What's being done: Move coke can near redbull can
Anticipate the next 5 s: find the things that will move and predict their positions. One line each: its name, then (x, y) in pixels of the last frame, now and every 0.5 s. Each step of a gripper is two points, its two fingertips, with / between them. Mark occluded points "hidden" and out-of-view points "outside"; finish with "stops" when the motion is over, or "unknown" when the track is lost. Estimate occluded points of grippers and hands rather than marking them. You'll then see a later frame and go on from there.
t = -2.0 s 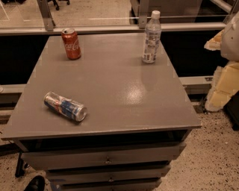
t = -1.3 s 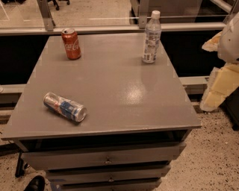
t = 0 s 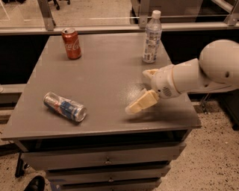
robot gripper: (127, 111)/(144, 73) (104, 90)/(127, 60) (91, 81)/(116, 54) (84, 78)/(109, 52) (77, 75)/(102, 49) (66, 66)/(91, 42) (55, 57)/(80, 34) (56, 55)/(77, 34) (59, 53)/(74, 37) (62, 51)/(72, 39) (64, 50)/(74, 38)

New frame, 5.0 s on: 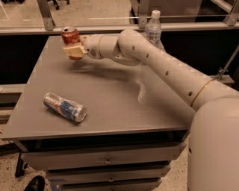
red coke can: (72, 43) (83, 47) (94, 53) (100, 62) (100, 73) (97, 83) (93, 93) (93, 96) (93, 97) (94, 98) (95, 99)
robot gripper: (64, 50)/(74, 38) (74, 53)/(84, 41) (85, 59)/(94, 47) (90, 69)/(99, 56) (90, 81)/(99, 66) (87, 92)/(95, 75) (84, 103)/(92, 84) (83, 108)/(91, 87) (83, 109)/(91, 87) (92, 111)/(101, 81) (102, 113)/(111, 76)

